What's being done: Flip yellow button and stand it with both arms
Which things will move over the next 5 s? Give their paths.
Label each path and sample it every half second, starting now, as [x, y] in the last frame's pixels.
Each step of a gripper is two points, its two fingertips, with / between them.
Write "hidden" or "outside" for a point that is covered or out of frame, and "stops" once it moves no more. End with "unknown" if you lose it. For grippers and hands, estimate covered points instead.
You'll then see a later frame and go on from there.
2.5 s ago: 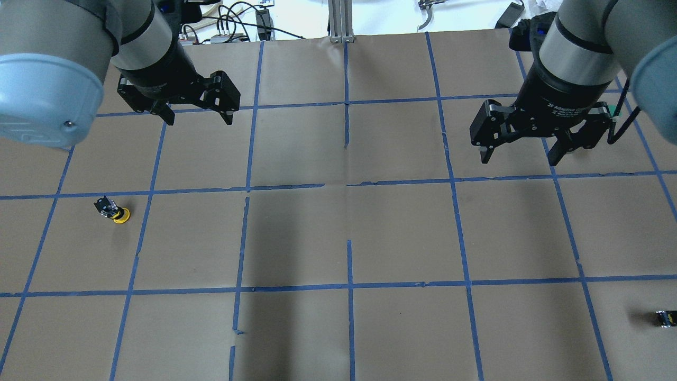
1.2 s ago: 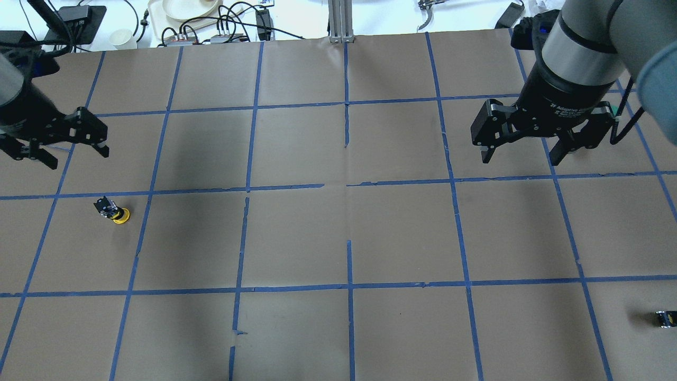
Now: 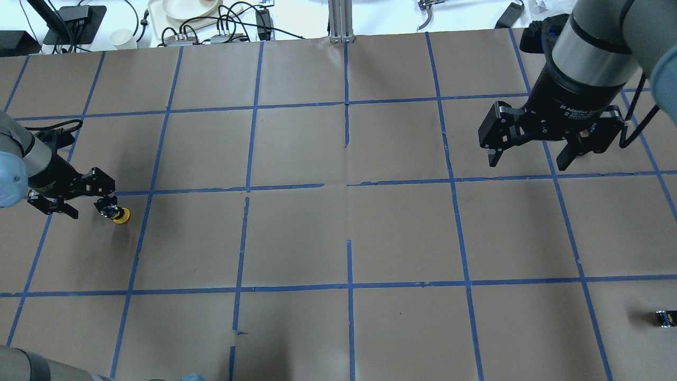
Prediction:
yellow push button: [112, 211] [113, 213] [152, 200] [198, 184] [243, 167] [343, 128] [413, 86] [426, 74] stops
robot's left gripper: [76, 214]/[113, 201] [85, 216]/[113, 205] [96, 211]/[109, 206] [140, 198]/[149, 189] [227, 175]/[229, 162] [336, 137]/[334, 122] [406, 101]/[399, 82] [413, 94]/[405, 75] stops
robot's right gripper: [495, 163]/[559, 166] [495, 163]/[559, 167] [495, 164]/[558, 168] [495, 164]/[559, 168] [474, 144]/[531, 169] [449, 110]/[490, 156] [440, 84]/[474, 135] [451, 58]/[482, 114] [445, 42]/[474, 101] [436, 43]/[460, 99] [434, 46]/[453, 93]

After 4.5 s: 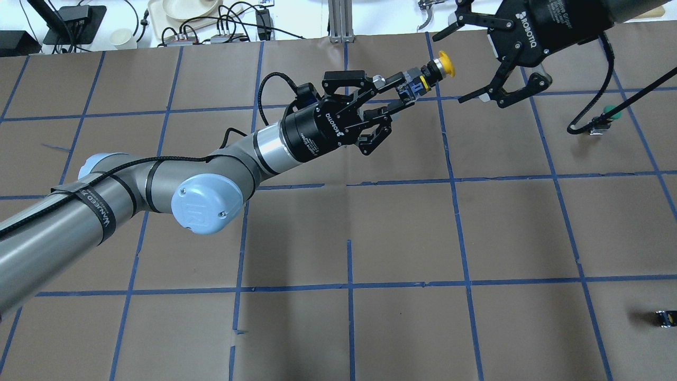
yellow push button: [427, 78] [427, 78] [427, 78] [426, 76] [438, 75] [495, 95] [554, 145] [615, 173] [655, 200] [660, 207] [648, 209]
robot's left gripper: [414, 97]/[405, 78] [413, 97]/[405, 78] [414, 97]/[405, 78] [414, 99]/[402, 72] [412, 109]/[392, 54] [370, 105]/[382, 51] [272, 116]/[307, 80] [177, 149]/[228, 134] [156, 130]/[210, 122] [152, 127]/[206, 118] [150, 126]/[204, 117]
robot's right gripper: [436, 43]/[460, 99] [434, 46]/[453, 93] [433, 56]/[447, 91] [432, 58]/[443, 85] [447, 52]/[457, 78] [504, 77]/[520, 97] [552, 127]/[572, 130] [626, 166]/[639, 159] [669, 198]/outside [674, 208]/outside [659, 211]/[664, 198]

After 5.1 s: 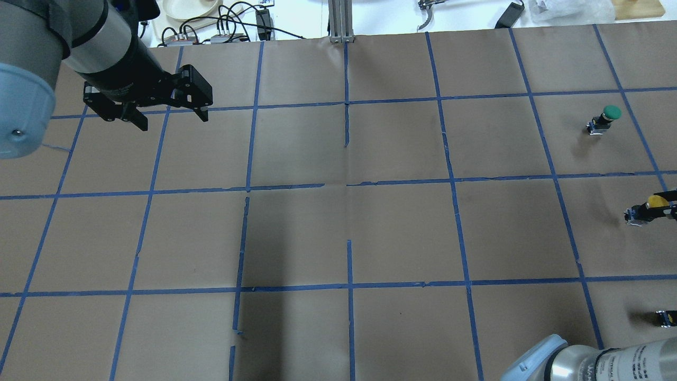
robot's right gripper: [658, 211]/[663, 198] [658, 210]/[663, 197] [657, 210]/[662, 197] [654, 212]/[660, 195] [664, 212]/[676, 186] outside [631, 161]/outside [535, 148]/[599, 166] [496, 139]/[559, 150] [494, 145]/[557, 156] [507, 154]/[574, 162]

